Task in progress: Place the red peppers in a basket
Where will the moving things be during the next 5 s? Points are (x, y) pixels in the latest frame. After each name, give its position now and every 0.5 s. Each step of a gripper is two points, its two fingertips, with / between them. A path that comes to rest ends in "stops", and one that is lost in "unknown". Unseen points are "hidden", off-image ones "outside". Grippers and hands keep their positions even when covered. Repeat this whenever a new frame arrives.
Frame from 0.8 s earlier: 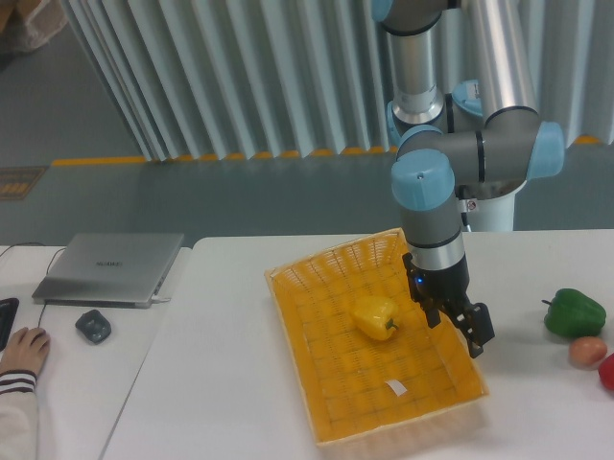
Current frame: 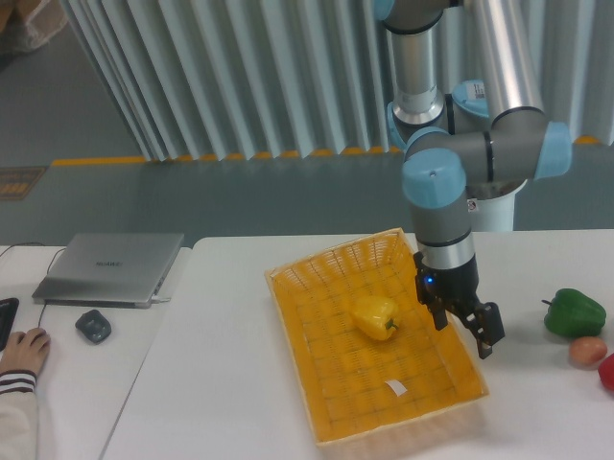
gripper: (485, 357)/(445, 331) (497, 348)/(452, 323) (548, 341)/(501, 316) (602, 338)/(549, 315) outside/(579, 328) outside/(603, 328) outside outside outside outside outside

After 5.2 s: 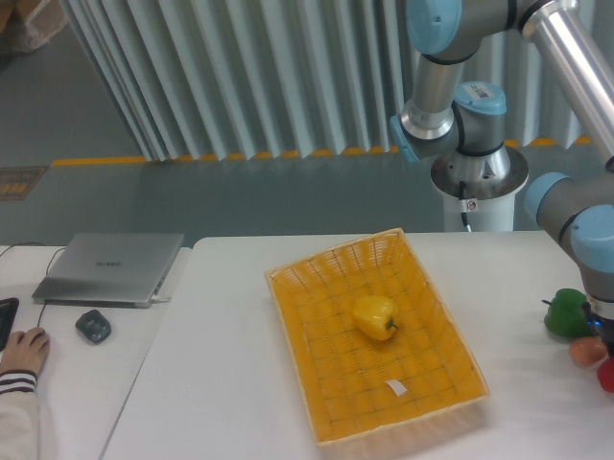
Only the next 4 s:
red bell pepper: (612, 375) (593, 354) (527, 350) (471, 353) (415, 357) (377, 364) stops
gripper: outside outside/(596, 341) (544, 354)/(523, 339) (464, 351)/(445, 337) (409, 349)/(391, 332) (434, 355)/(396, 323) (454, 354)/(424, 320) (472, 353)/(445, 318) (520, 354)/(487, 319)

